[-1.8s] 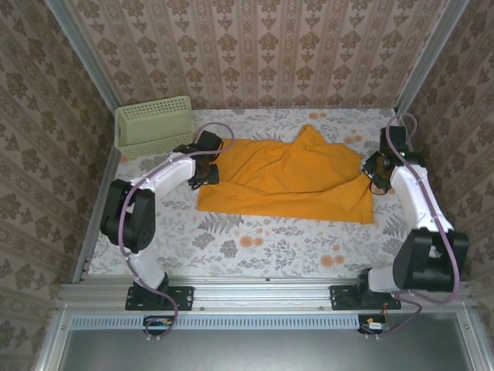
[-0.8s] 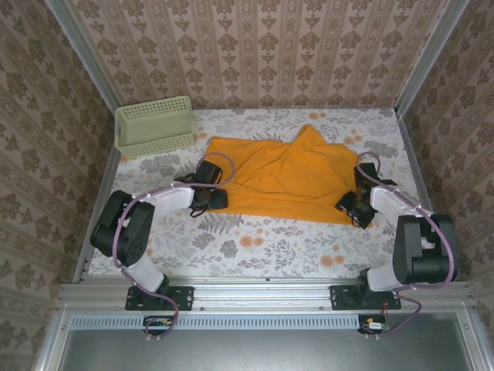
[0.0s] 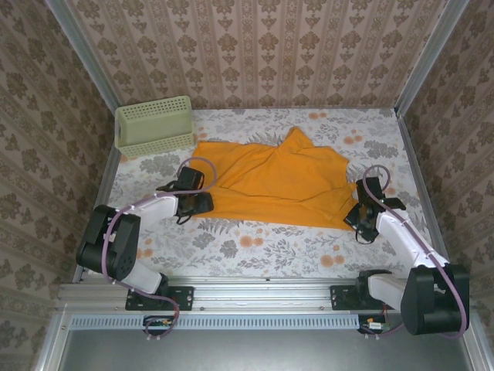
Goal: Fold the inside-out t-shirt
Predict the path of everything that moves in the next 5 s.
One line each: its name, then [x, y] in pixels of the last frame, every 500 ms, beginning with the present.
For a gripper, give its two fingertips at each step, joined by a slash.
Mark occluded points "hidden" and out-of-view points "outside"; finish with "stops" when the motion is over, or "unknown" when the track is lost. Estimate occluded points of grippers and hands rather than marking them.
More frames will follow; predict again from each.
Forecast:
orange t-shirt: [274, 182] [273, 182] [274, 180] [271, 183] [268, 184] [271, 193] [272, 200] [271, 202] [272, 204] [274, 206] [275, 207]
robot's left gripper: [191, 208]/[207, 205] [189, 207]/[205, 203] [188, 207]/[204, 203] [186, 208]/[202, 203] [206, 192]/[223, 190] [208, 215]/[225, 213] [203, 222]/[223, 219] [182, 171]/[199, 167] [183, 172]/[192, 171] [186, 178]/[186, 178] [187, 176]/[187, 176]
robot's right gripper: [351, 222]/[362, 231] [349, 229]/[354, 233] [362, 220]/[363, 221] [362, 216]/[374, 224] [318, 194]/[332, 200] [329, 211]/[343, 219] [349, 212]/[363, 223] [321, 167]/[337, 174] [310, 175]/[325, 179] [331, 192]/[344, 198] [335, 182]/[350, 189]

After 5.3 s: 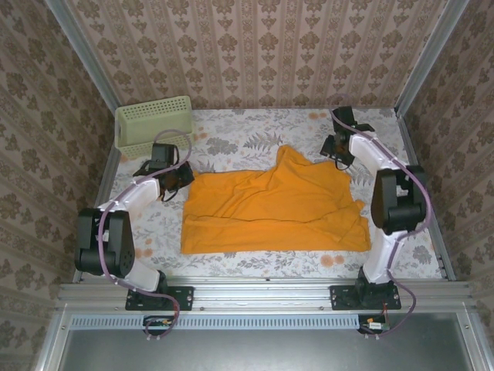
orange t-shirt: [276, 208] [276, 209] [276, 213] [276, 228] [276, 228] [276, 228] [275, 228] [274, 229] [274, 229] stops
robot's left gripper: [189, 176]/[189, 176] [189, 177]/[189, 177] [181, 186]/[181, 186] [178, 217]/[178, 217] [179, 214]/[179, 214] [180, 214]/[180, 214] [181, 214]/[181, 214] [181, 214]/[181, 214] [180, 214]/[180, 214] [176, 211]/[176, 211] [179, 207]/[179, 207]
robot's right gripper: [328, 153]/[342, 159] [328, 161]/[329, 161] [344, 183]/[344, 183] [345, 204]/[355, 209] [325, 195]/[336, 199] [296, 188]/[311, 190] [293, 209]/[307, 207] [294, 182]/[310, 182] [293, 191]/[294, 191] [322, 162]/[323, 162] [318, 154]/[324, 155]

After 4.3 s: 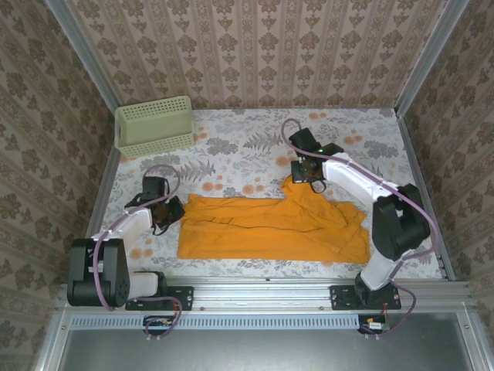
orange t-shirt: [276, 227] [276, 226] [276, 224] [276, 223] [276, 222] [279, 215] [276, 196] [277, 194] [280, 196] [283, 200] [290, 208]
robot's left gripper: [179, 213]/[179, 213] [178, 206]/[178, 206] [179, 207]/[179, 207] [179, 207]/[179, 207] [179, 207]/[179, 207] [176, 205]/[176, 205] [176, 173]/[176, 172] [179, 164]/[183, 162] [200, 179]/[208, 177] [200, 202]/[210, 200] [208, 217]/[219, 215]
robot's right gripper: [304, 175]/[305, 174] [324, 157]/[328, 158] [314, 160]/[327, 161] [300, 178]/[311, 178] [316, 172]/[317, 172] [343, 143]/[344, 143] [338, 114]/[339, 114] [337, 114]/[338, 114] [331, 115]/[347, 115] [317, 176]/[331, 182] [344, 194]/[356, 205]

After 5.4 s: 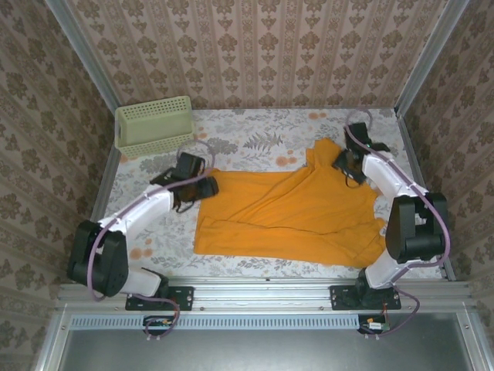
orange t-shirt: [294, 212] [294, 212] [294, 212] [293, 210] [290, 207] [289, 206] [289, 206] [287, 206] stops
robot's left gripper: [198, 193]/[213, 189] [196, 177]/[209, 175] [203, 176]/[208, 175] [202, 170]/[202, 170] [200, 168]/[200, 168] [200, 171]/[200, 171] [197, 176]/[197, 176] [191, 181]/[191, 181] [190, 182]/[190, 182] [185, 192]/[185, 192] [184, 190]/[184, 190]
robot's right gripper: [341, 166]/[356, 176] [304, 147]/[318, 150] [302, 147]/[309, 148] [306, 144]/[307, 144] [301, 118]/[302, 118] [300, 127]/[312, 129] [322, 138]/[333, 140] [330, 148]/[341, 151] [324, 145]/[339, 149] [341, 152]/[352, 156] [319, 130]/[333, 134]

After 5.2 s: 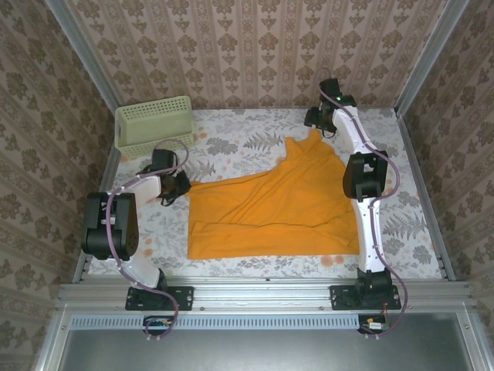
robot's left gripper: [185, 188]/[185, 188] [185, 176]/[185, 176] [183, 169]/[183, 169] [183, 170]/[183, 170] [183, 187]/[183, 187] [182, 215]/[186, 213] [184, 186]/[199, 182] [196, 190]/[202, 189] [183, 191]/[183, 191] [175, 200]/[189, 192] [189, 205]/[197, 201]
robot's right gripper: [310, 123]/[325, 127] [317, 132]/[319, 133] [327, 117]/[327, 117] [336, 128]/[337, 128] [350, 164]/[351, 164] [354, 208]/[361, 213] [333, 184]/[348, 190] [321, 199]/[335, 203] [333, 208]/[341, 211] [333, 201]/[348, 206] [330, 211]/[335, 213]

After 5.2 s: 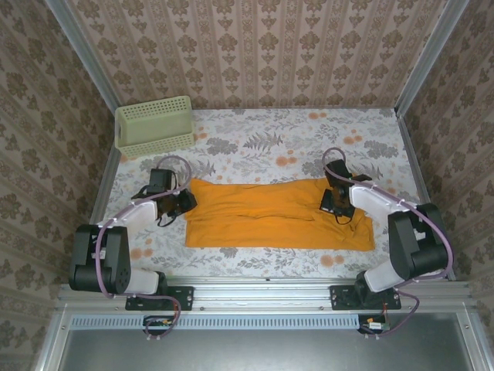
orange t-shirt: [279, 215] [281, 215] [282, 215] [283, 216] [284, 216] [286, 220] [286, 220] [280, 214] [270, 205] [270, 205] [265, 204]
robot's left gripper: [191, 204]/[194, 203] [185, 197]/[185, 197] [188, 210]/[197, 207] [193, 208]/[196, 206] [188, 196]/[188, 196] [188, 232]/[189, 231] [182, 197]/[194, 192] [201, 197]/[209, 193] [182, 198]/[193, 190] [191, 203]/[206, 195] [187, 202]/[202, 194]
robot's right gripper: [333, 209]/[334, 210] [343, 202]/[343, 202] [344, 203]/[345, 203] [344, 203]/[345, 203] [350, 201]/[351, 201] [350, 238]/[352, 239] [342, 198]/[359, 207] [339, 198]/[351, 206] [337, 177]/[354, 187] [328, 191]/[353, 201] [319, 194]/[334, 198]

